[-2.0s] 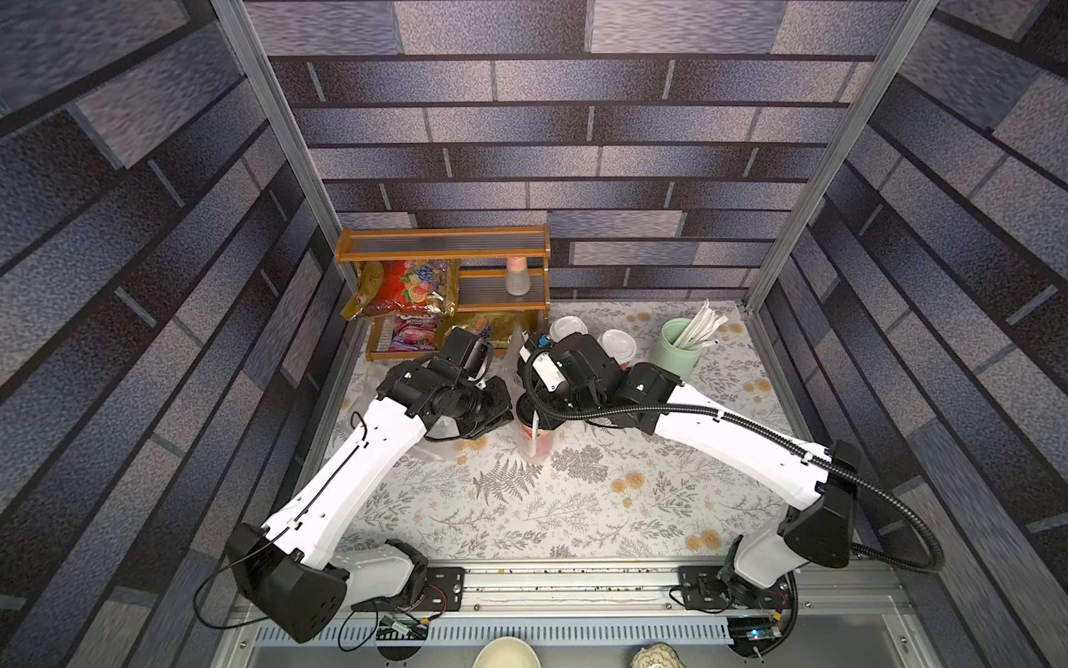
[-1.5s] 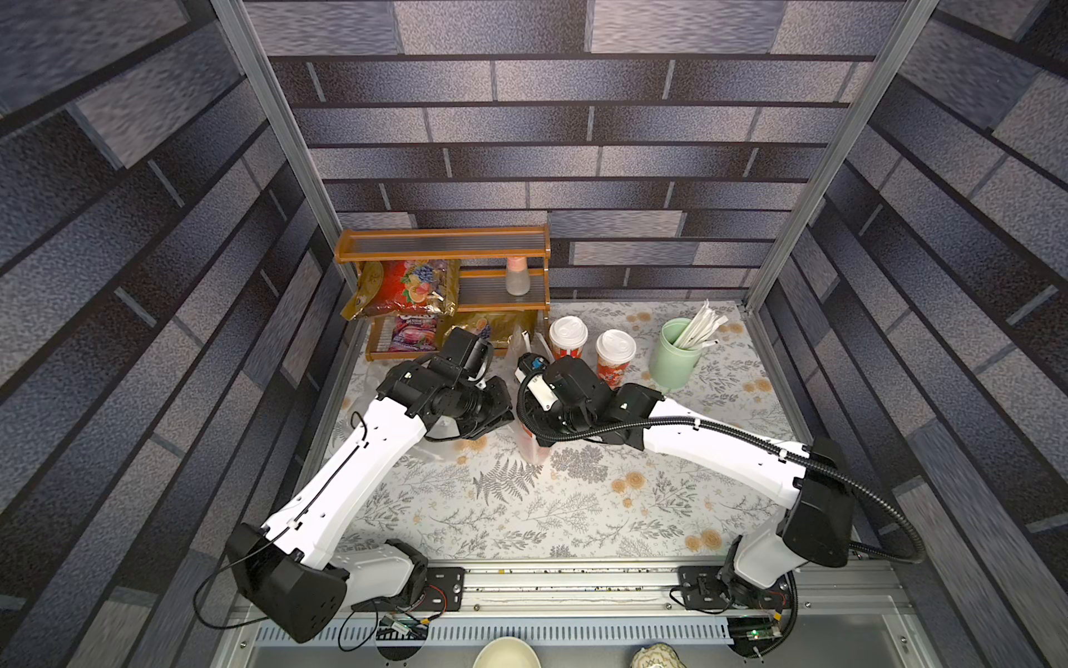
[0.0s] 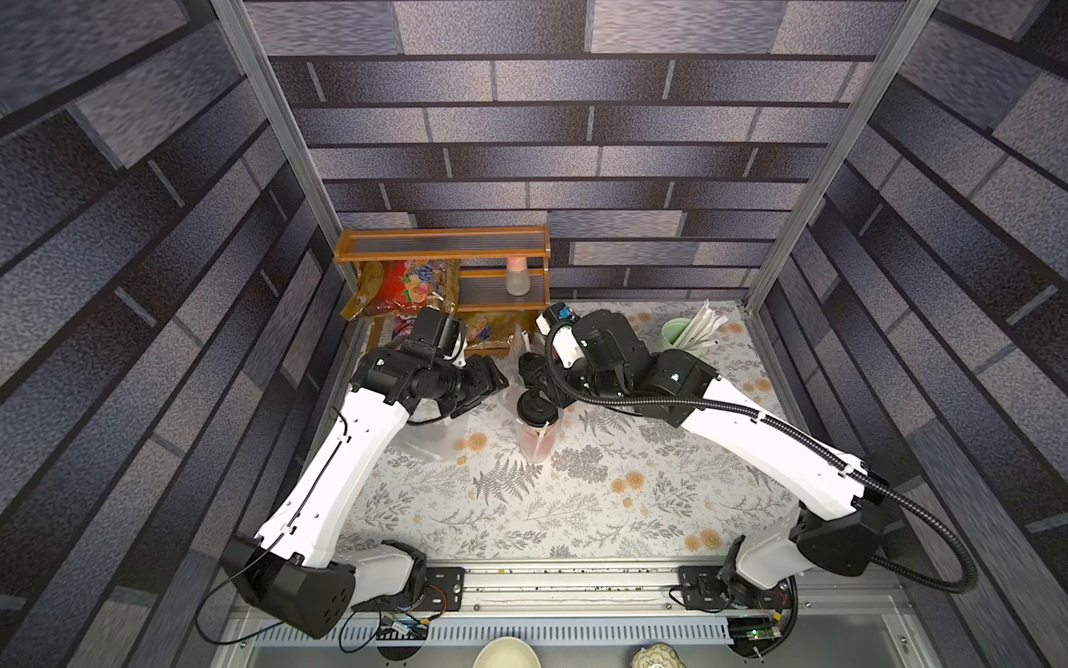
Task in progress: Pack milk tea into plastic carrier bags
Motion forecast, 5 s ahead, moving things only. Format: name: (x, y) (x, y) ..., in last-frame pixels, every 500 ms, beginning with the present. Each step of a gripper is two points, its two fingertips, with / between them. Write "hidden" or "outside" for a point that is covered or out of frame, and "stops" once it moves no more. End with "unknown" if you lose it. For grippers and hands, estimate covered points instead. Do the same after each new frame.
red cup with black lid: (536, 424) (536, 424) (536, 424) (536, 424) (536, 424) (537, 421) (525, 411) (518, 394) (525, 382) stops
clear plastic carrier bag: (534, 426) (534, 426) (534, 426) (534, 426) (534, 426) (535, 418) (524, 402) (517, 386) (521, 378) stops
white wrapped straw: (541, 441) (541, 441) (541, 441) (541, 441) (541, 441) (539, 438) (522, 429) (514, 411) (521, 398) stops
left gripper: (507, 386)/(501, 374) (517, 382)/(514, 369) (517, 379)/(514, 366) (517, 379)/(513, 366) (512, 375)/(509, 366) (503, 366)/(501, 359) (496, 349)/(494, 342) (490, 333)/(488, 326) (493, 323)/(490, 316) stops
right gripper: (531, 389)/(541, 396) (524, 377)/(529, 389) (527, 375)/(532, 386) (549, 371)/(552, 380) (545, 370)/(549, 378) (540, 363)/(542, 371) (532, 349)/(534, 356) (532, 333)/(533, 340) (536, 324)/(538, 332) (536, 316)/(541, 327) (556, 332)/(561, 344)

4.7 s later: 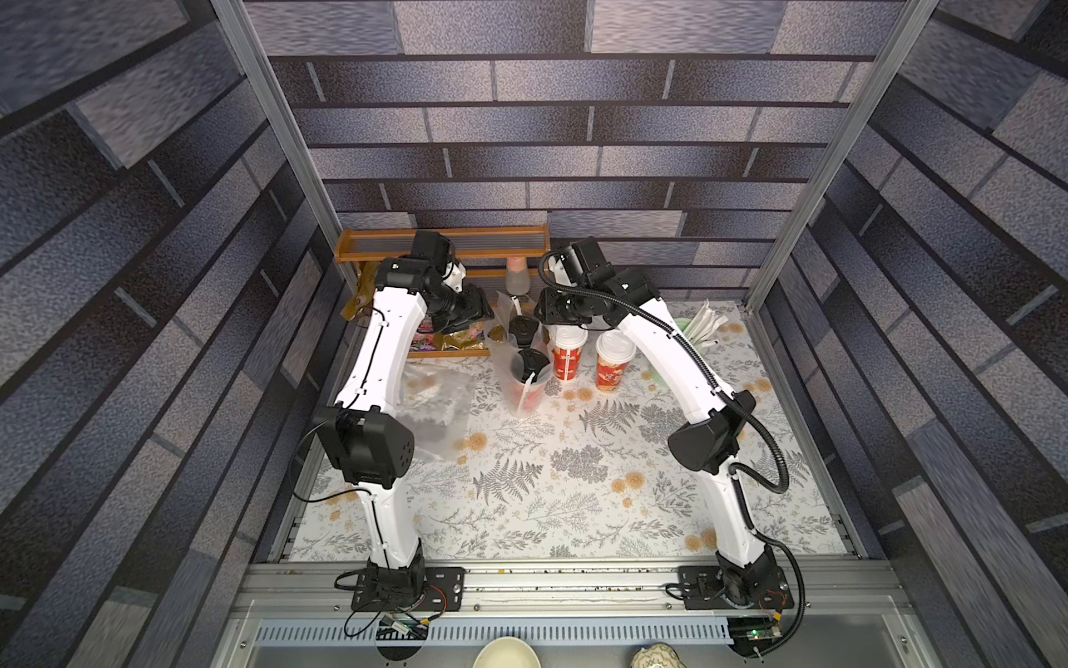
clear plastic carrier bag: (420, 412) (420, 412) (420, 412) (420, 412) (420, 412) (420, 412) (420, 415) (420, 419) (428, 425) (439, 428) (442, 431)
left gripper: (494, 317)/(489, 306) (490, 332)/(484, 321) (495, 338)/(490, 327) (501, 340)/(496, 328) (501, 339)/(496, 327) (437, 349)/(431, 336) (440, 408)/(462, 398) (444, 431)/(462, 426) (447, 419)/(451, 413) (441, 415)/(439, 408) (442, 420)/(440, 414)
right gripper: (536, 312)/(542, 324) (569, 345)/(574, 358) (563, 360)/(566, 373) (546, 363)/(547, 374) (546, 361)/(547, 371) (557, 356)/(561, 369) (581, 338)/(589, 353) (592, 335)/(604, 351) (583, 350)/(595, 365) (542, 379)/(555, 392) (521, 396)/(531, 406)

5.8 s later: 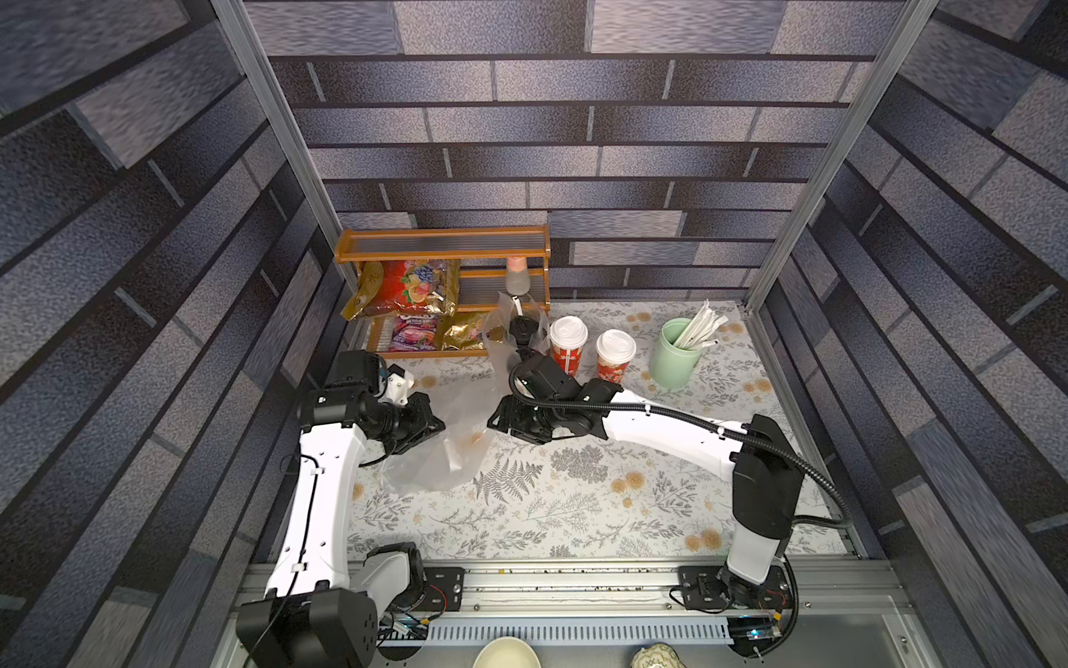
clear plastic carrier bag: (447, 434) (488, 431) (530, 428) (565, 428) (573, 435) (578, 442) (582, 446) (581, 439) (581, 434) (579, 433) (566, 428)
left gripper: (444, 429)/(441, 423) (472, 425)/(469, 418) (500, 421)/(498, 414) (527, 417)/(526, 411) (556, 411)/(556, 405) (582, 406)/(584, 399) (591, 414)/(594, 407) (572, 411)/(576, 405) (559, 409)/(562, 403) (557, 412)/(560, 405) (524, 414)/(525, 408)
right gripper: (487, 423)/(494, 429) (527, 423)/(532, 430) (566, 424)/(570, 432) (597, 426)/(601, 434) (594, 425)/(598, 434) (591, 421)/(596, 429) (594, 423)/(599, 431) (597, 421)/(602, 429) stops

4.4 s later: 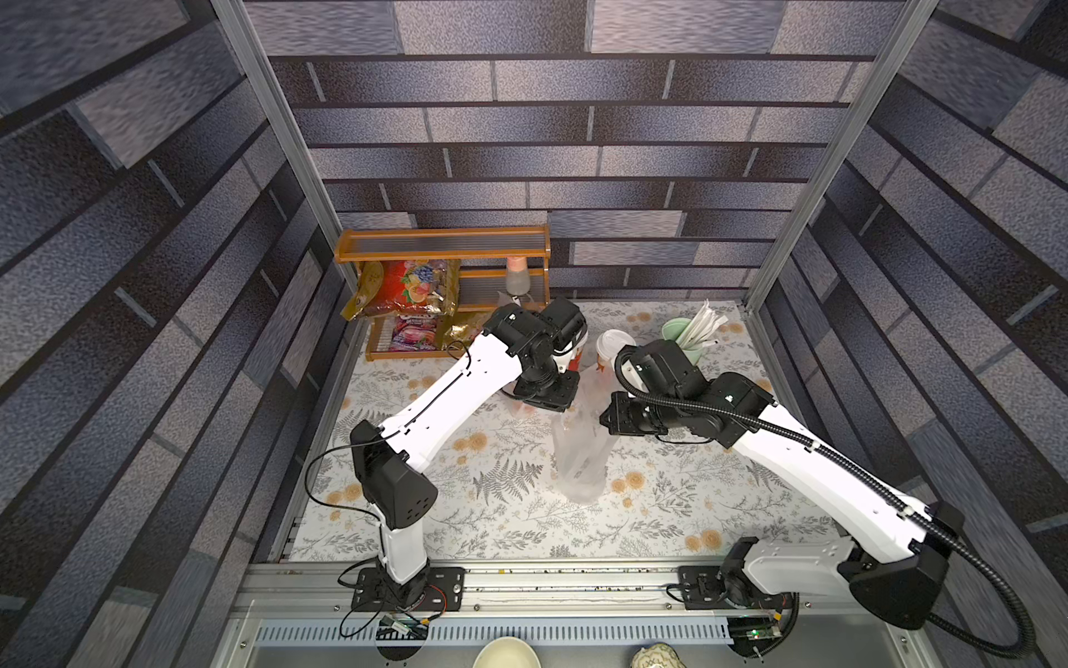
clear plastic carrier bag: (582, 434) (567, 428) (559, 429) (557, 430) (556, 431) (558, 429) (561, 431) (565, 426) (577, 423) stops
left gripper: (566, 411)/(569, 404) (522, 416)/(524, 409) (529, 409)/(531, 402) (537, 407)/(538, 401) (546, 406)/(546, 399) (557, 406)/(555, 399) (552, 409)/(552, 402) (517, 408)/(517, 402) (526, 414)/(526, 407) (545, 413)/(545, 406) (554, 414)/(554, 405)
right gripper: (599, 419)/(604, 428) (606, 419)/(609, 428) (591, 406)/(606, 419) (595, 371)/(607, 385) (598, 346)/(607, 361) (584, 395)/(600, 408) (584, 406)/(587, 416) (606, 412)/(609, 420) (617, 412)/(621, 419) (603, 412)/(607, 418) (592, 411)/(597, 417)

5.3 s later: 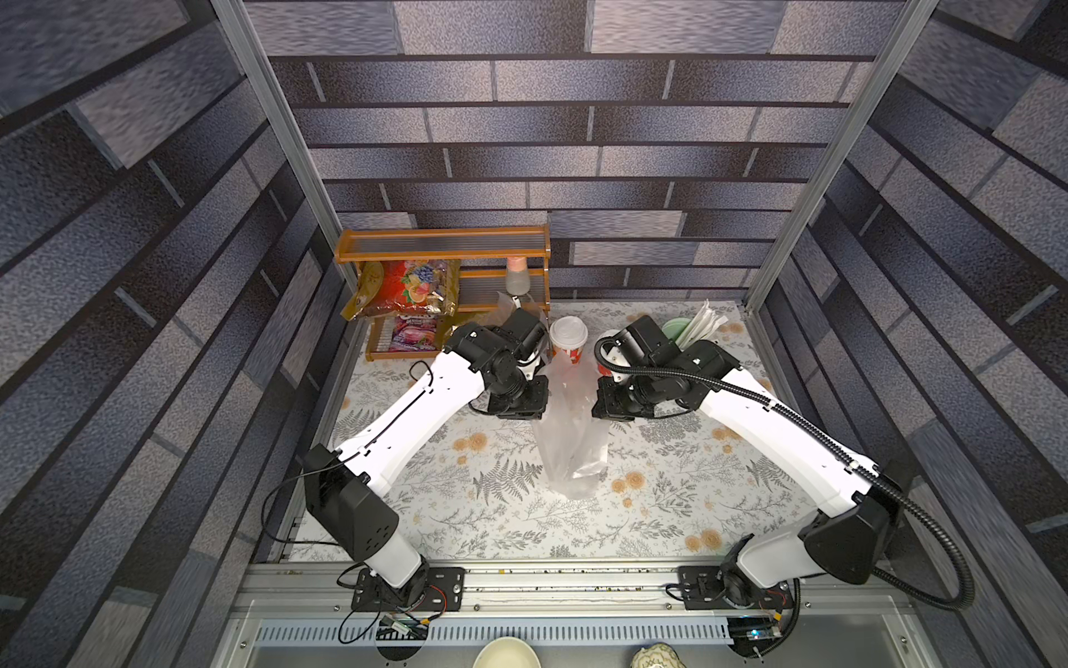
red cup with white lid: (612, 359) (612, 359) (612, 359) (612, 359) (612, 359) (612, 359) (614, 359) (614, 359) (622, 358) (630, 352) (631, 348)
left gripper: (542, 416)/(544, 407) (519, 414)/(521, 406) (534, 412)/(534, 406) (536, 414)/(536, 407) (537, 414)/(537, 407) (537, 414)/(537, 407) (537, 414)/(537, 407) (537, 414)/(537, 407) (537, 414)/(537, 407) (542, 413)/(542, 407) (547, 413)/(547, 406)
right gripper: (592, 411)/(597, 417) (589, 411)/(596, 417) (586, 406)/(599, 414) (594, 368)/(619, 374) (600, 343)/(632, 349) (601, 340)/(635, 346) (600, 343)/(636, 347) (599, 345)/(636, 347) (607, 342)/(644, 343) (622, 332)/(646, 345) (634, 325)/(645, 350)

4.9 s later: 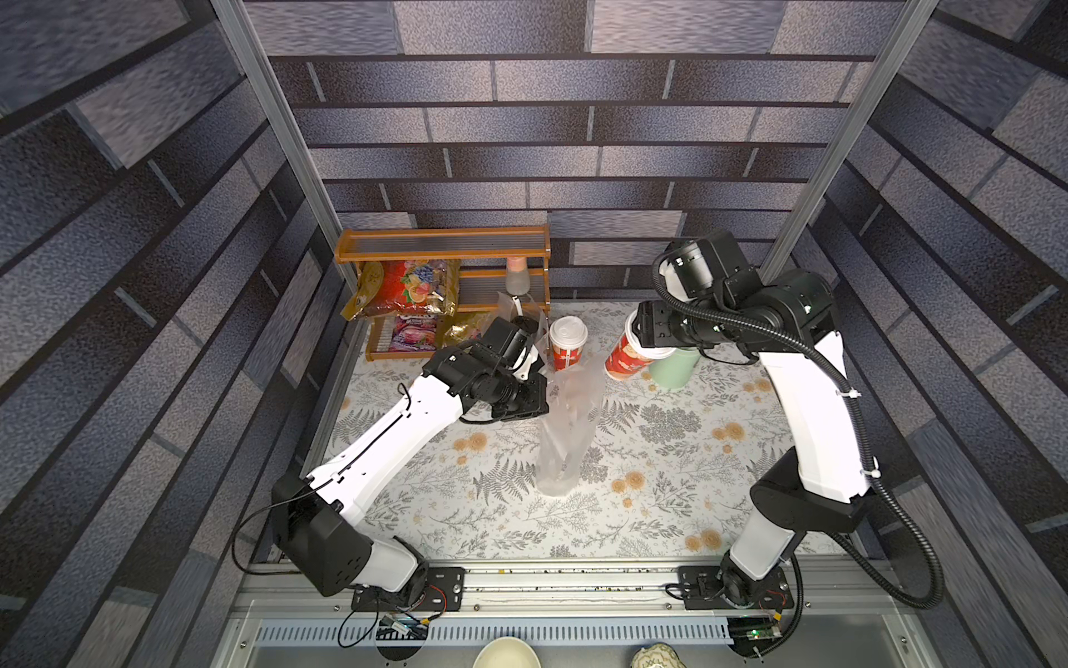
red cup with white lid: (636, 347) (612, 349) (598, 370) (582, 367) (572, 358) (587, 355) (612, 352) (612, 358) (599, 368) (576, 374) (566, 374)
left gripper: (547, 412)/(547, 406) (547, 414)/(547, 407) (547, 414)/(547, 407) (547, 415)/(547, 408) (547, 416)/(547, 410) (553, 416)/(553, 409) (567, 410)/(569, 403) (577, 405)/(580, 398) (567, 412)/(569, 405) (544, 426)/(546, 418) (542, 429)/(544, 421)
right gripper: (636, 324)/(646, 347) (626, 327)/(641, 359) (600, 346)/(620, 373) (574, 343)/(589, 365) (563, 335)/(578, 358) (576, 337)/(594, 357) (603, 337)/(622, 360) (607, 338)/(623, 366) (593, 344)/(610, 370) (568, 347)/(585, 369) (554, 347)/(571, 367)

